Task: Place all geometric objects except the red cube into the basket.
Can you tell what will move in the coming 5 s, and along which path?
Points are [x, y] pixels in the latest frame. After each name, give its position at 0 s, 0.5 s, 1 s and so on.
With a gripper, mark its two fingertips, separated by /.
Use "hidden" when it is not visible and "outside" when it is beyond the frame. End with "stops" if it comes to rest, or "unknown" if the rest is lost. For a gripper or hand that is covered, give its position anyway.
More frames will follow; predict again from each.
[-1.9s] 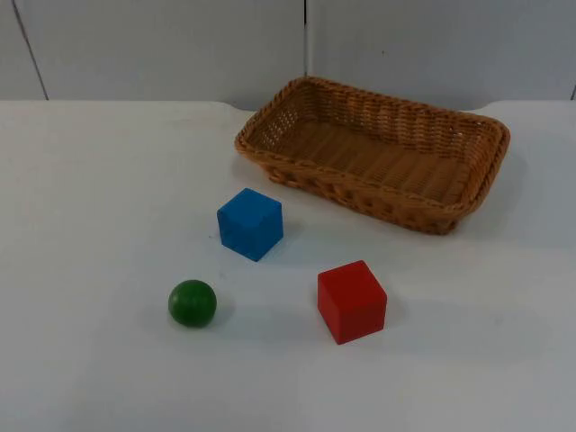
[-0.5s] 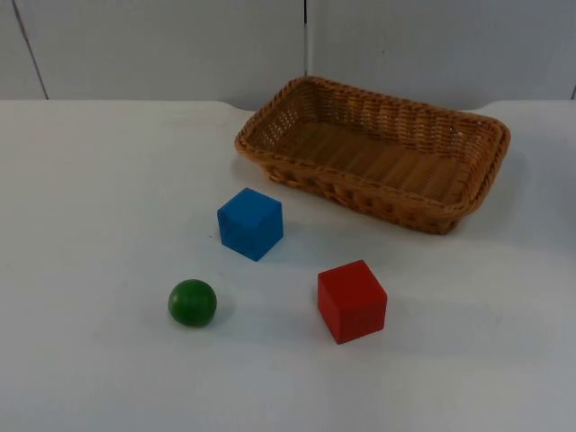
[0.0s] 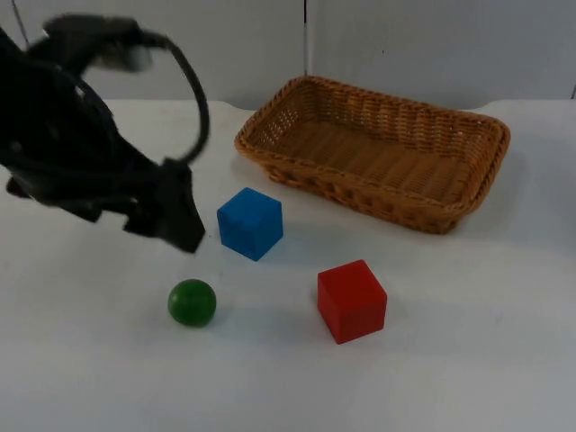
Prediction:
green ball: [193, 303] [193, 303] [193, 303] [205, 250] hidden [350, 92] [367, 154] [401, 185] stops
left gripper: [95, 220]/[192, 249] [141, 280]/[230, 304] [167, 307]/[219, 319] [178, 255]/[229, 266] outside [326, 96]/[369, 105] [343, 151]/[384, 163] [331, 48]/[417, 72] outside outside outside

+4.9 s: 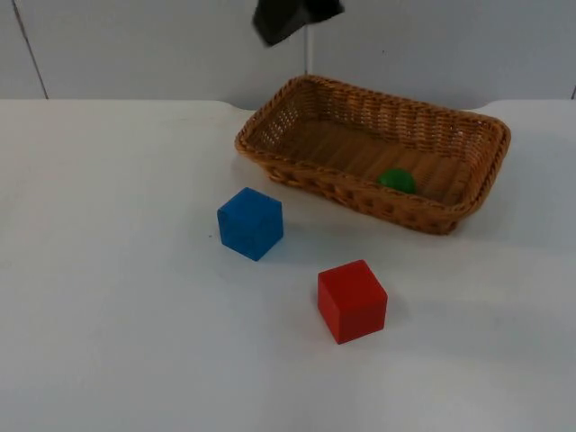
blue cube: [250, 223] [250, 223] [250, 223] [245, 214] hidden hidden [384, 95] [365, 139] [361, 154] stops
right gripper: [268, 43]/[331, 14] [220, 226]/[288, 175] [218, 264]/[279, 216] [219, 235]/[269, 206] outside outside [357, 106]/[408, 85] [342, 149]/[391, 129] [321, 103]/[396, 75] outside outside

